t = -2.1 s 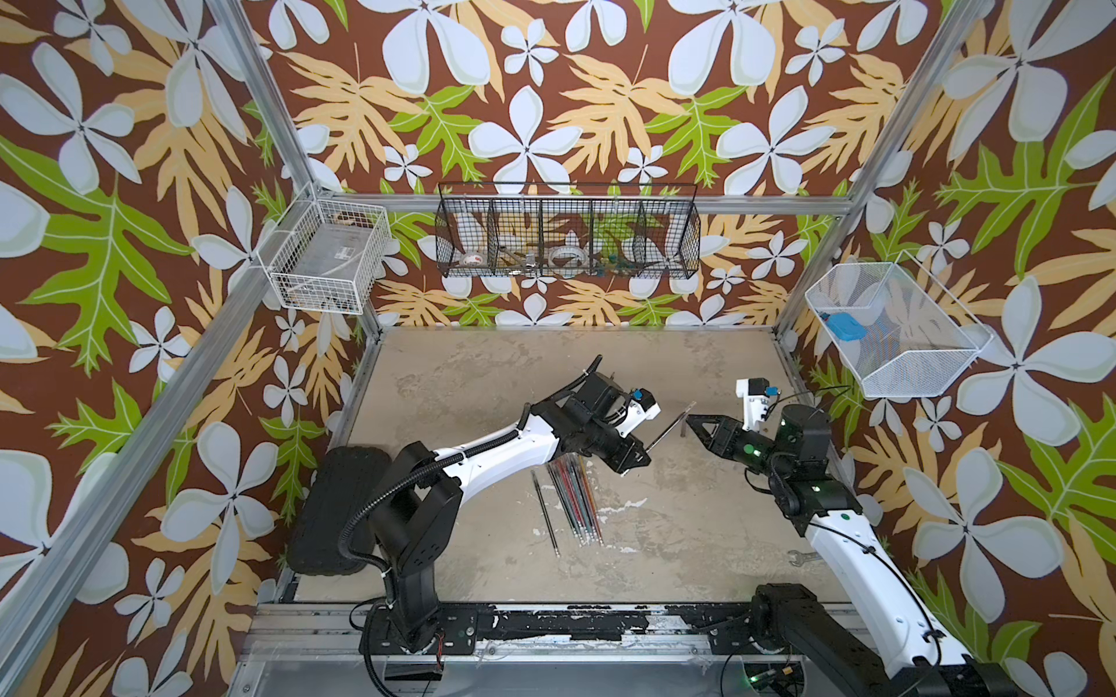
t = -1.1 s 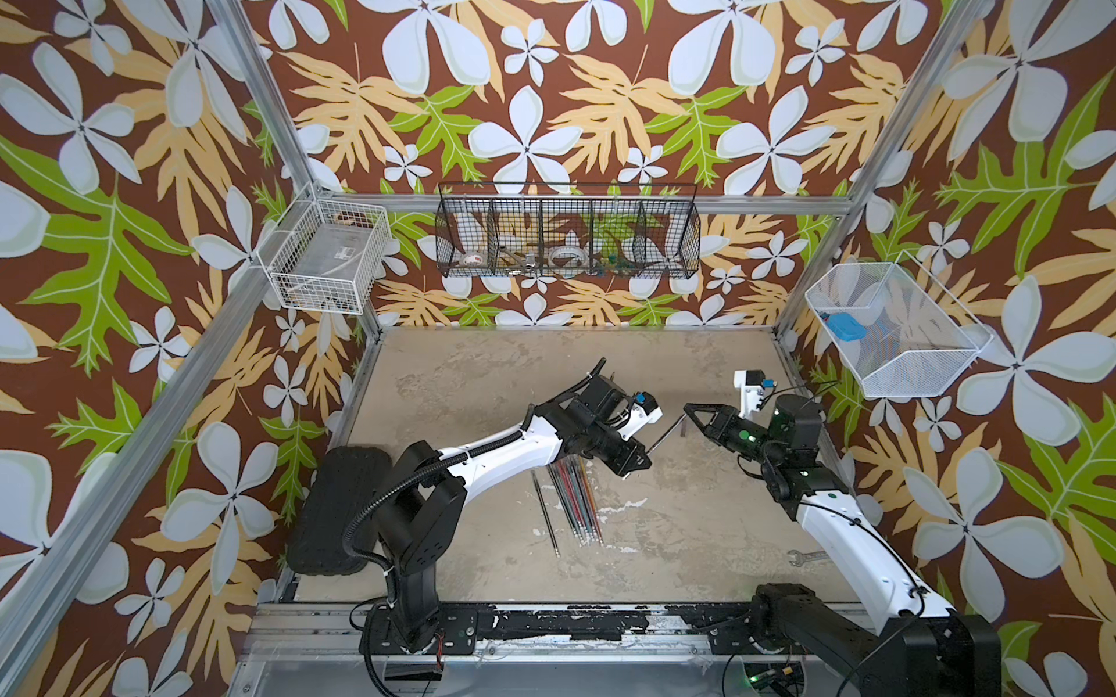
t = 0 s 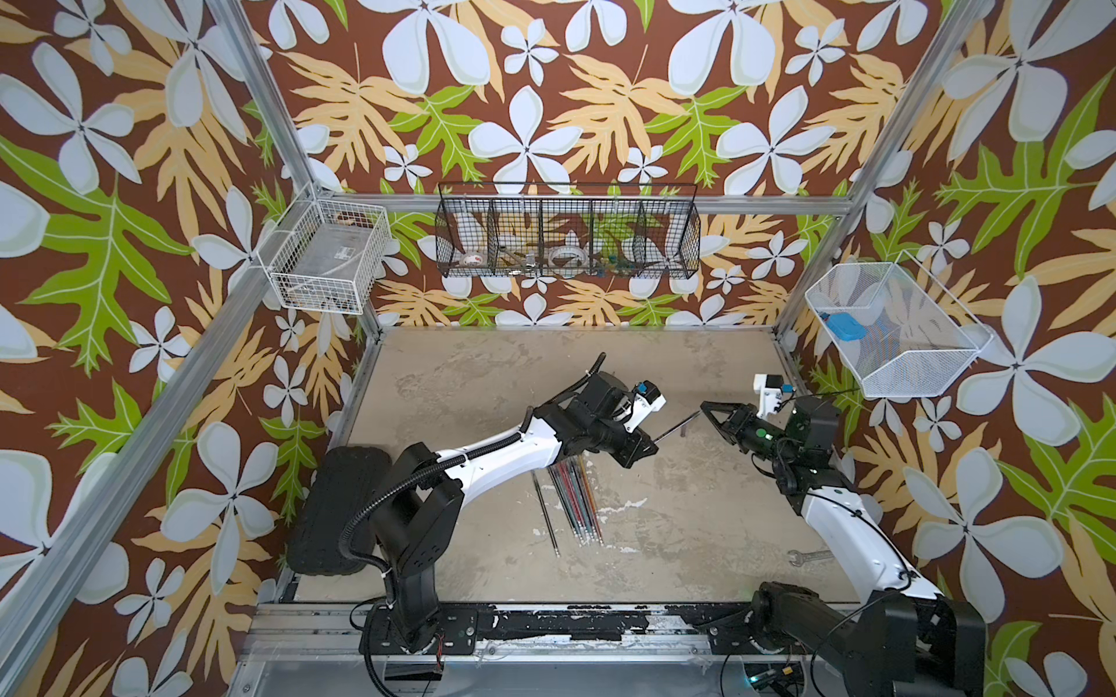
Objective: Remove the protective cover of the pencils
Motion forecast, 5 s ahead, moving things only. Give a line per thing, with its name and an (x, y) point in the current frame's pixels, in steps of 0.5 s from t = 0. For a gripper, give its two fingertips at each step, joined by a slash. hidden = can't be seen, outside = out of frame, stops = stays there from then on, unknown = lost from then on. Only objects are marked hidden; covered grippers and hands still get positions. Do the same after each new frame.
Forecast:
dark blue pencil: (670, 430) (655, 429) (647, 427) (648, 423) (650, 420) (652, 421) (653, 421) (654, 422) (649, 420) (649, 416) (647, 429)
clear pencil cap: (697, 413) (680, 414) (670, 412) (672, 405) (674, 398) (674, 396) (673, 396) (673, 396) (668, 392) (668, 387) (675, 411)
robot's left gripper: (652, 447)/(654, 449) (644, 453)/(647, 455) (631, 438)/(633, 439) (637, 437)/(639, 438) (640, 440)/(644, 443) (640, 441)/(651, 449) (641, 441)/(651, 449) (636, 440)/(648, 447) (638, 442)/(645, 446) (640, 443)/(642, 444) (621, 457)/(623, 459)
robot's right gripper: (707, 406)/(707, 407) (733, 399)/(733, 400) (694, 408)/(706, 417) (675, 395)/(682, 402) (671, 388)/(672, 389) (675, 386)/(676, 387) (667, 384)/(667, 384) (665, 397)/(666, 397) (665, 383)/(666, 383) (669, 378)/(679, 382) (683, 408)/(694, 411)

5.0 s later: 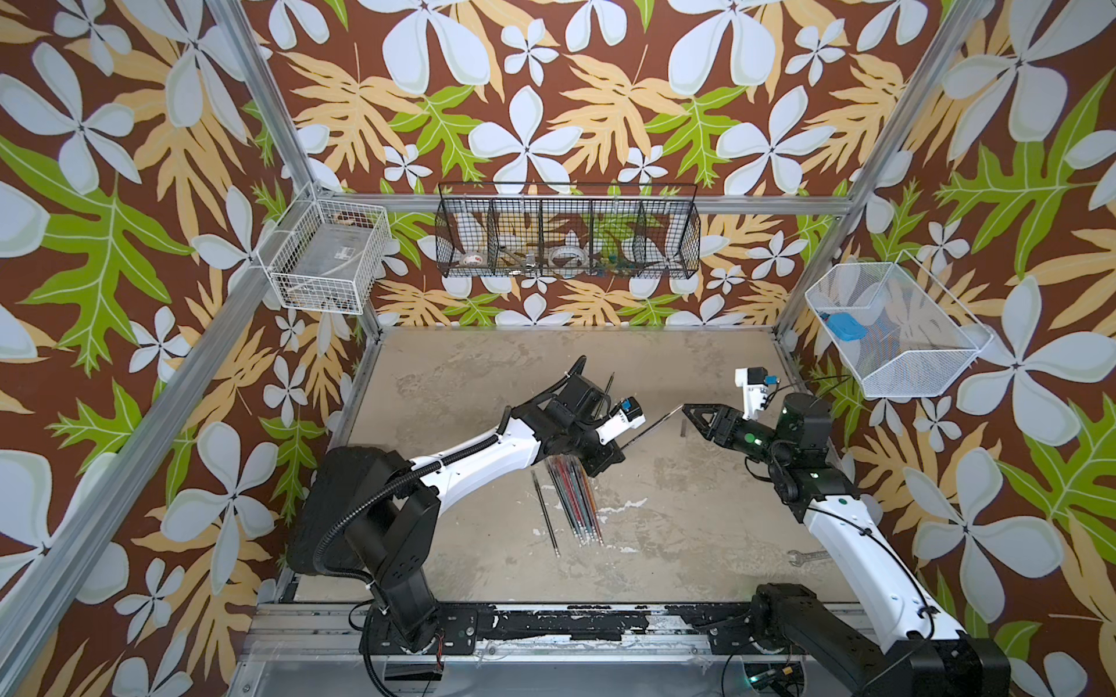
dark blue pencil: (647, 429) (643, 437) (642, 439) (646, 436) (650, 432) (642, 427) (640, 412) (643, 408) (643, 410) (639, 407) (622, 393)
clear pencil cap: (675, 411) (669, 424) (670, 425) (674, 421) (678, 416) (706, 407) (696, 426) stops
robot's left gripper: (621, 457)/(623, 459) (616, 460)/(617, 463) (619, 460)/(620, 462) (621, 460)/(622, 462) (627, 453)/(628, 456) (621, 458)/(622, 461) (620, 437)/(622, 439) (623, 439)/(625, 441) (624, 440)/(626, 443) (623, 442)/(625, 444) (594, 418)/(596, 420)
robot's right gripper: (683, 408)/(694, 411) (678, 423)/(684, 428) (671, 418)/(674, 421) (674, 416)/(674, 416) (684, 407)/(685, 408) (716, 380)/(717, 381) (703, 425)/(705, 426) (694, 427)/(697, 428) (691, 427)/(698, 429) (686, 423)/(693, 426) (687, 415)/(699, 420)

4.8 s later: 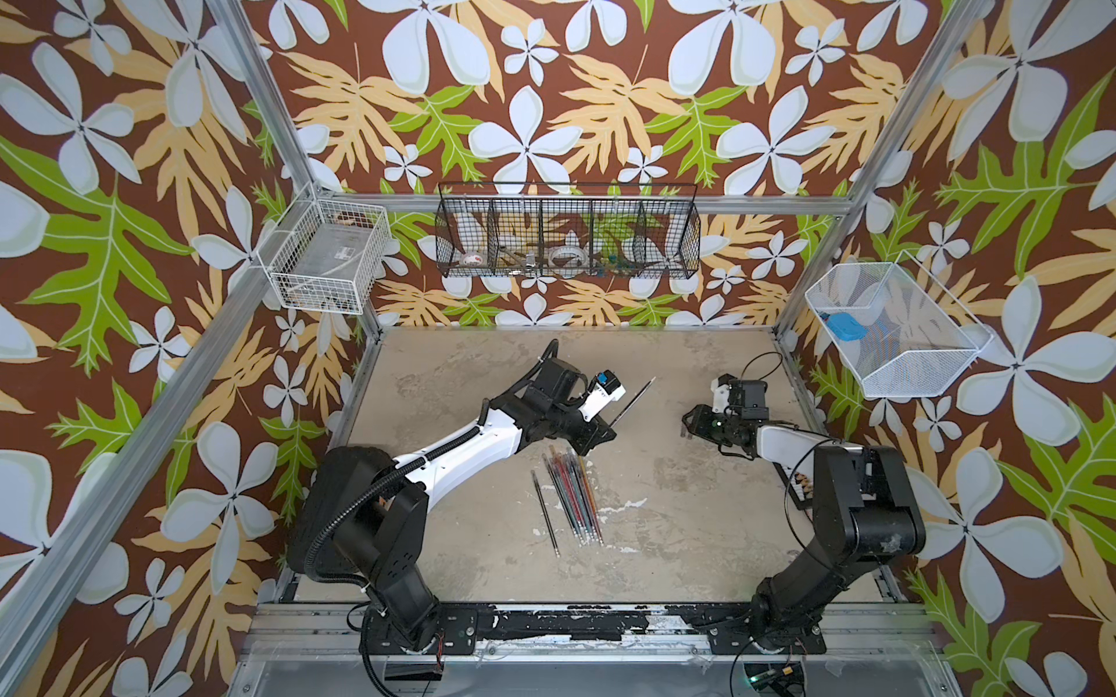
dark blue pencil: (631, 401) (607, 381) (593, 374) (594, 384) (597, 391) stops
yellow pencil: (586, 481) (586, 481) (586, 481) (586, 481) (586, 481) (586, 481) (586, 481) (586, 481) (586, 481) (599, 486) (625, 499)
robot's left gripper: (612, 433)/(613, 435) (584, 401)/(586, 402) (584, 401)/(586, 402) (586, 406)/(589, 406) (587, 408)/(592, 409) (590, 413)/(596, 415) (593, 390)/(599, 392) (563, 352)/(575, 357) (535, 334)/(545, 336) (526, 331)/(533, 332) (526, 333)/(533, 334)
robot's right gripper: (684, 419)/(696, 424) (691, 425)/(703, 431) (693, 462)/(705, 465) (694, 463)/(705, 466) (694, 464)/(704, 467) (694, 464)/(704, 467) (678, 468)/(688, 469) (598, 462)/(609, 459) (569, 442)/(580, 439) (576, 443)/(583, 441) (613, 463)/(614, 462)

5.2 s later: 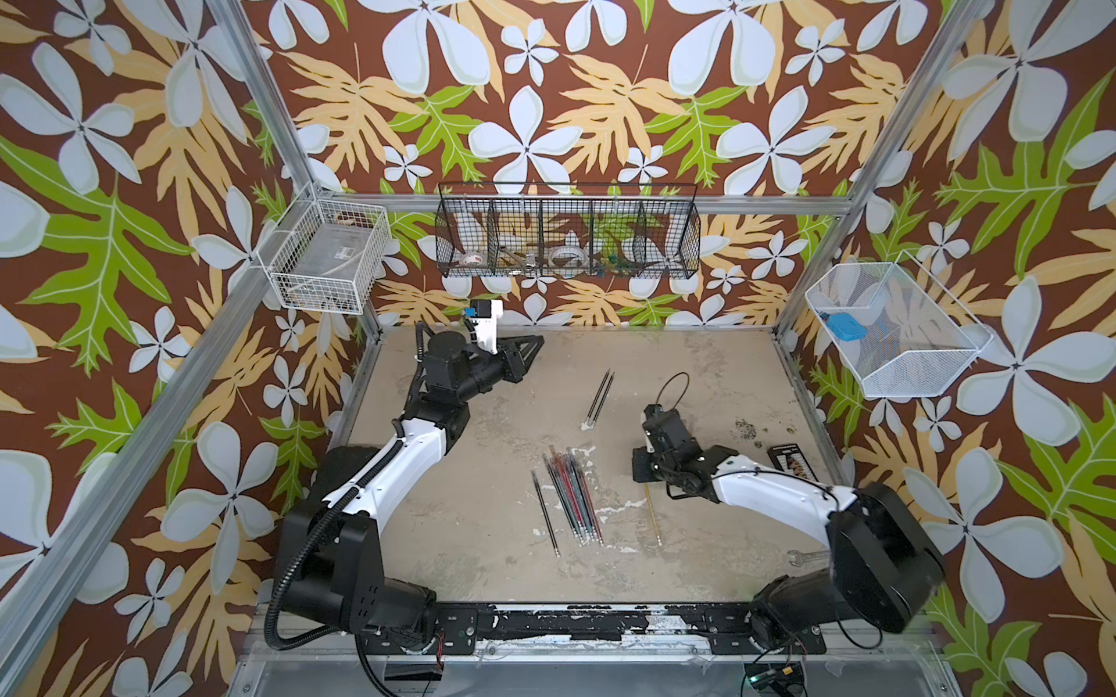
yellow pencil: (652, 514) (687, 462) (694, 435) (683, 424) (675, 418) (675, 418) (669, 411) (664, 411) (664, 399) (654, 448) (649, 453)
clear pencil cap: hidden (713, 396) (708, 389) (700, 378) (691, 369) (691, 371) (689, 367) (691, 368) (691, 373) (685, 439) (682, 445)
robot's left gripper: (537, 339)/(543, 339) (643, 408)/(651, 415) (661, 429)/(668, 439) (661, 428)/(668, 437) (660, 428)/(667, 436) (660, 429)/(667, 437) (661, 430)/(667, 438) (663, 430)/(665, 432) (652, 423)/(653, 425) (624, 459)/(625, 462) (628, 463)/(629, 466)
robot's right gripper: (639, 459)/(641, 459) (714, 406)/(716, 407) (708, 380)/(709, 380) (704, 373)/(705, 373) (690, 371)/(691, 371) (689, 375)/(690, 375) (686, 366)/(686, 367) (687, 369)/(687, 369) (712, 376)/(727, 382) (688, 448)/(698, 450) (683, 452)/(689, 455)

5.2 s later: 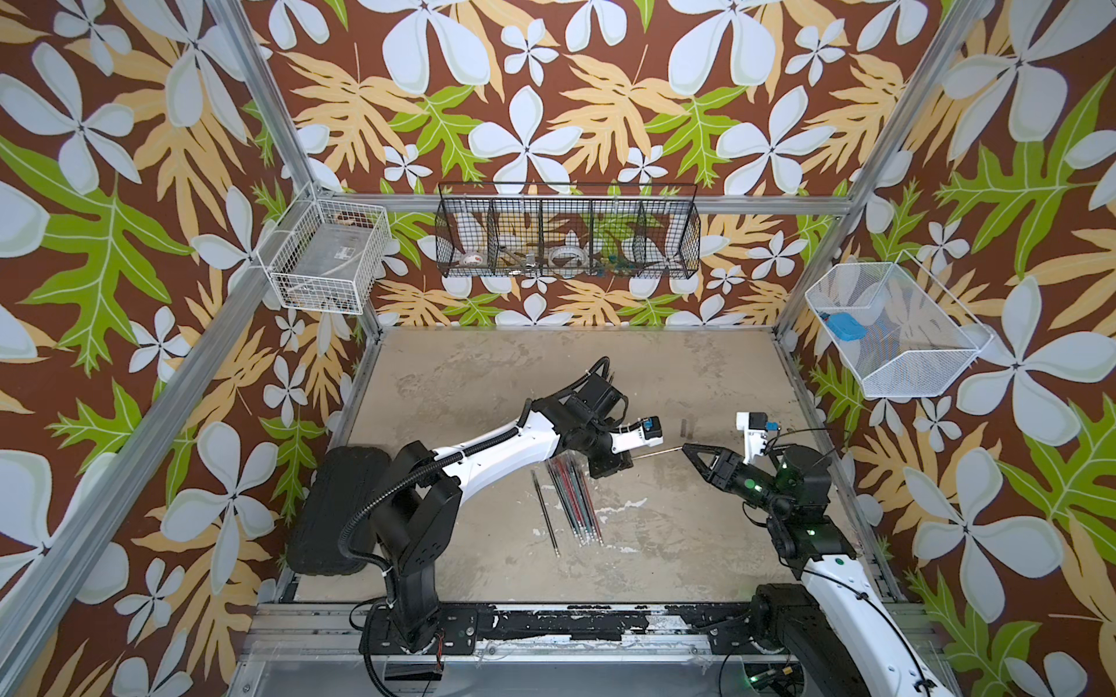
yellow pencil: (647, 455) (648, 453) (649, 451) (652, 446) (656, 435) (642, 413) (632, 388) (633, 382) (633, 382) (615, 378) (581, 373)
clear pencil cap: (680, 448) (681, 445) (683, 442) (685, 436) (700, 414) (719, 418) (712, 433) (699, 432) stops
robot's left gripper: (631, 464)/(631, 466) (632, 462)/(633, 465) (632, 462)/(633, 465) (635, 457)/(636, 460) (639, 440)/(639, 443) (622, 436)/(623, 438) (619, 407)/(621, 409) (622, 406)/(623, 408) (622, 406)/(623, 407) (614, 404)/(615, 405) (580, 390)/(582, 390)
robot's right gripper: (684, 447)/(690, 450) (682, 443)/(687, 446) (682, 440)/(683, 442) (688, 435)/(689, 435) (701, 416)/(702, 417) (729, 397)/(731, 398) (710, 428)/(712, 430) (698, 431)/(702, 433) (696, 431)/(702, 434) (692, 428)/(702, 432) (689, 451)/(699, 453)

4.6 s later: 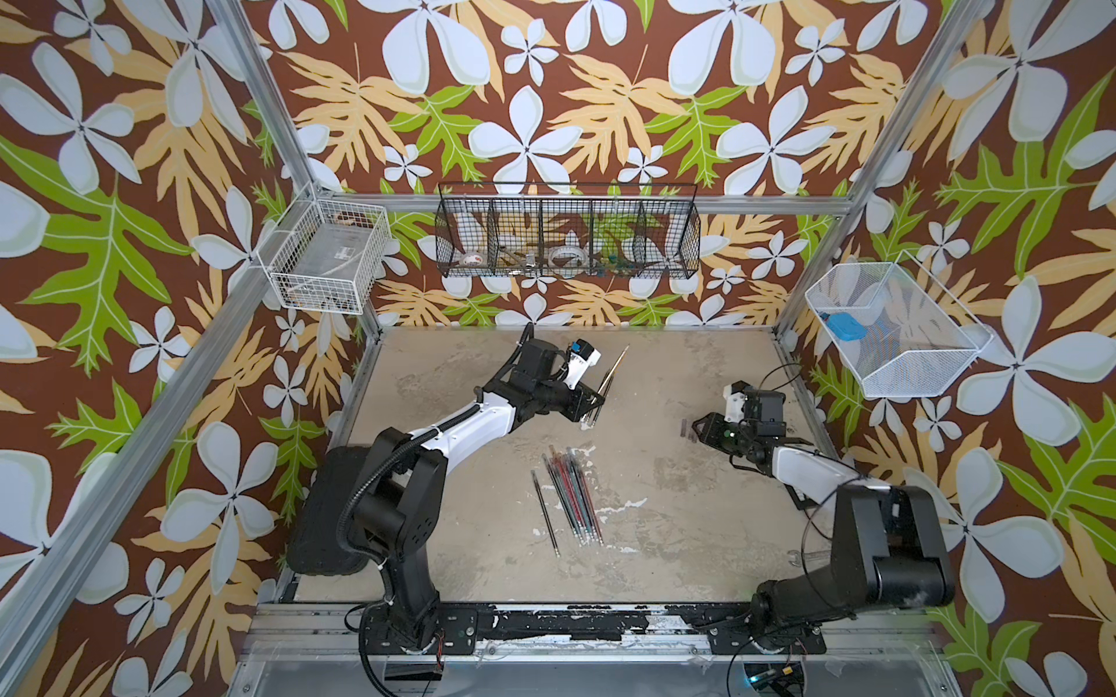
yellow pencil: (609, 376) (572, 372) (576, 371) (591, 388) stops
red pencil: (589, 504) (589, 504) (589, 504) (589, 504) (589, 504) (589, 504) (589, 504) (589, 504) (589, 504) (604, 507) (625, 511)
robot's left gripper: (600, 399)/(602, 400) (576, 400)/(578, 400) (581, 398)/(584, 399) (587, 401)/(592, 402) (590, 407)/(596, 407) (590, 393)/(596, 394) (577, 362)/(582, 363) (560, 347)/(565, 348) stops
robot's right gripper: (692, 426)/(702, 430) (691, 455)/(701, 455) (688, 458)/(699, 458) (688, 457)/(698, 458) (688, 457)/(698, 458) (687, 460)/(697, 460) (624, 475)/(634, 472) (581, 461)/(591, 458) (578, 464)/(586, 462) (587, 468)/(594, 466) (599, 468)/(602, 467)

